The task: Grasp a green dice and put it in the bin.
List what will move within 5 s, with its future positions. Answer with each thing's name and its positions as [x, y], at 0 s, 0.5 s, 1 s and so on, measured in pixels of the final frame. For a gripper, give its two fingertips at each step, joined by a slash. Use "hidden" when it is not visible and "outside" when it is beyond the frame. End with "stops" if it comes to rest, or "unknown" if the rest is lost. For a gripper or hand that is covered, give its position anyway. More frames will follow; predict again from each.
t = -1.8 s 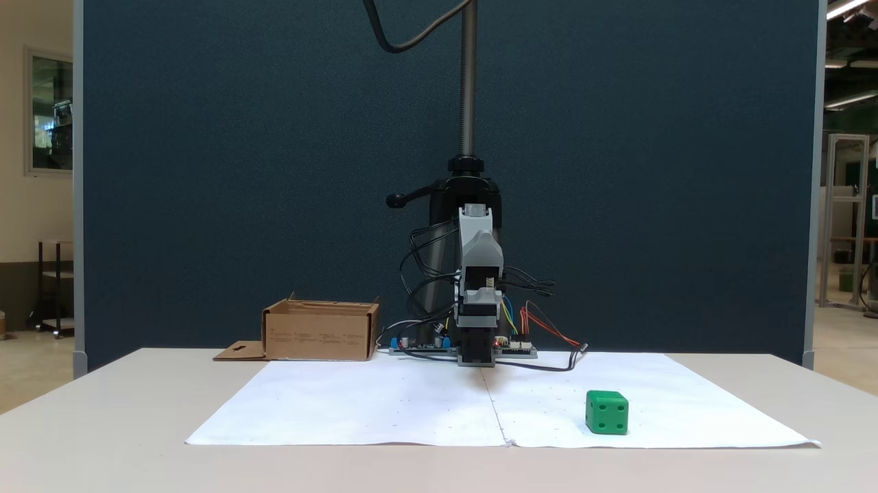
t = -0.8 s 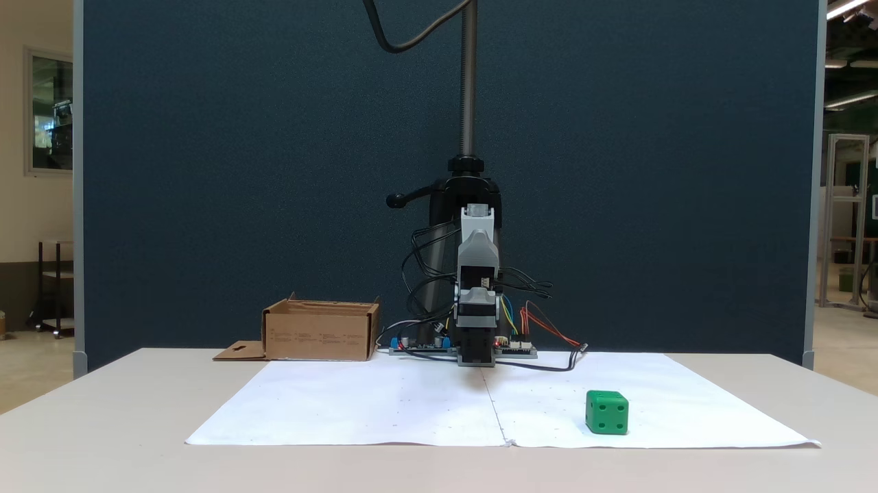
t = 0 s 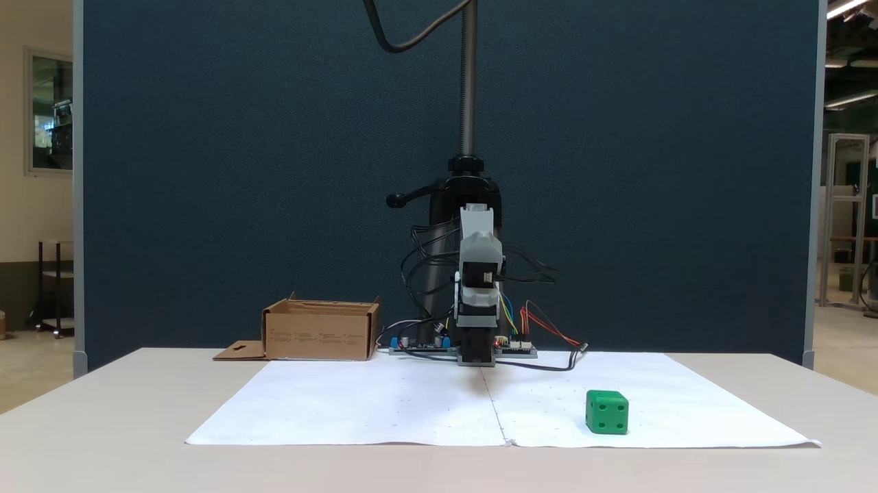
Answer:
grey robot gripper: [480, 233]/[480, 236] [481, 226]/[481, 231] [470, 231]/[471, 236] [469, 236]/[471, 249] [506, 236]/[501, 257] [569, 257]/[553, 275] [599, 280]/[585, 294] [599, 303]/[590, 312] [600, 328]/[593, 333] [604, 351]/[597, 353] [606, 368]/[599, 367]

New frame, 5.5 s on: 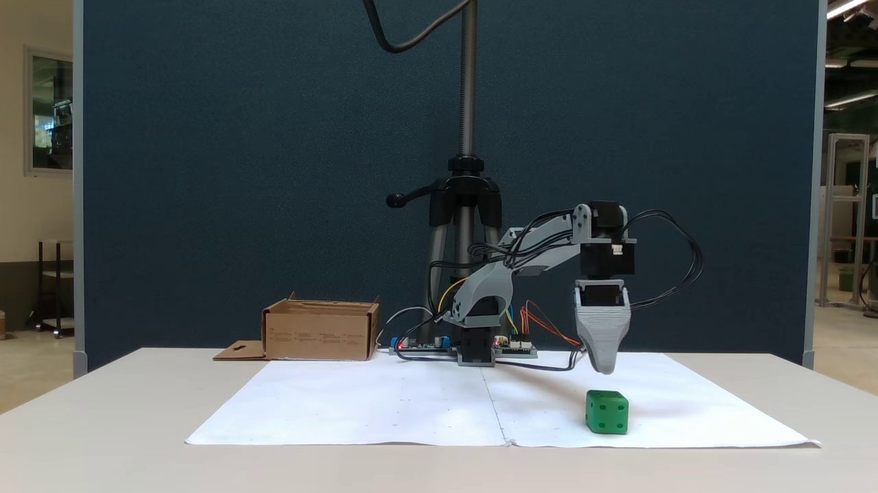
green dice: [606, 412] [606, 412] [606, 412] [606, 412] [606, 412] [606, 412] [606, 412] [606, 412] [603, 410] [554, 357] [494, 292]
grey robot gripper: [606, 373]/[598, 371] [605, 391]/[598, 387] [604, 409]/[597, 403] [606, 423]/[598, 414] [610, 429]/[601, 419] [609, 432]/[600, 421] [607, 434]/[600, 422] [605, 436]/[599, 423] [603, 433]/[597, 423] [552, 377]/[550, 373] [490, 308]/[492, 310]

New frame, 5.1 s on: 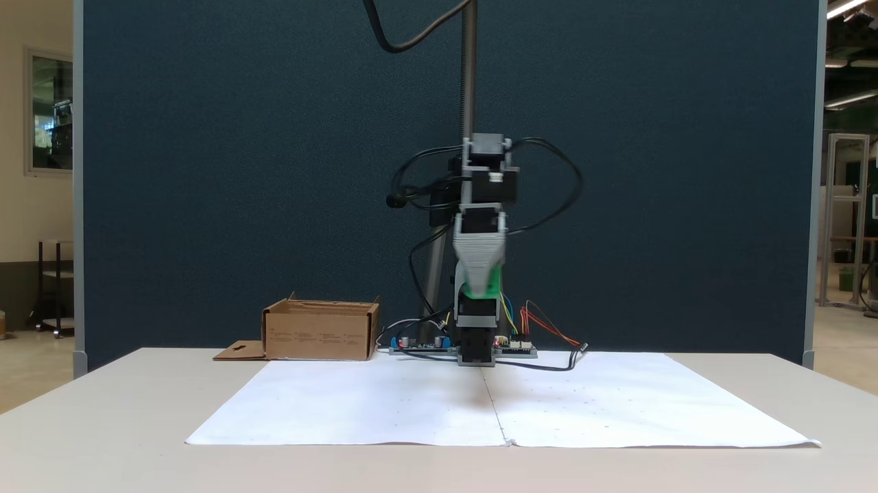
green dice: [481, 279] [400, 261] [346, 253] [333, 262] [328, 277] hidden hidden hidden hidden hidden hidden
grey robot gripper: [477, 294]/[480, 297] [384, 270]/[407, 276] [323, 260]/[359, 267] [311, 269]/[346, 276] [308, 281]/[340, 289] [303, 289]/[341, 299] [302, 274]/[340, 291] [315, 246]/[354, 263] [368, 240]/[395, 259] [429, 241]/[441, 263] [466, 282]/[469, 300]

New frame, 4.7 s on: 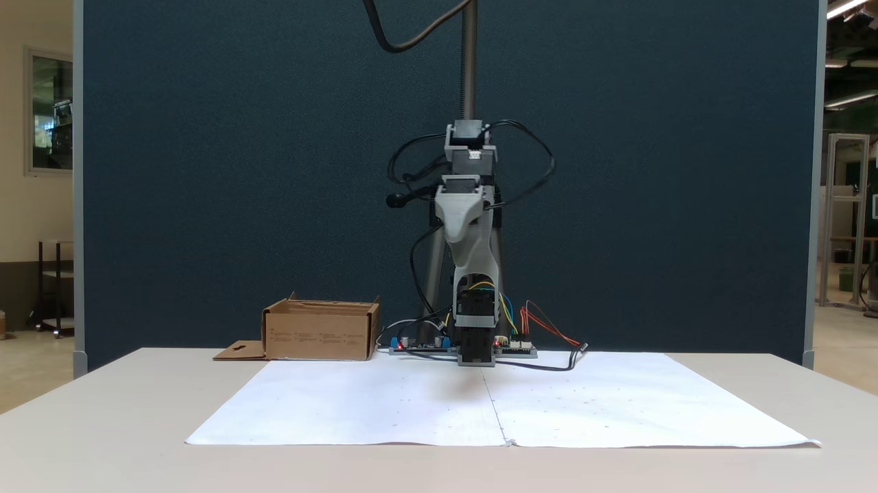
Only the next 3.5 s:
grey robot gripper: [454, 241]/[460, 264] [471, 307]/[472, 321] [475, 358]/[475, 362] [475, 383]/[475, 385] [476, 285]/[476, 290] [478, 232]/[478, 236] [480, 212]/[480, 216] [480, 212]/[480, 216]

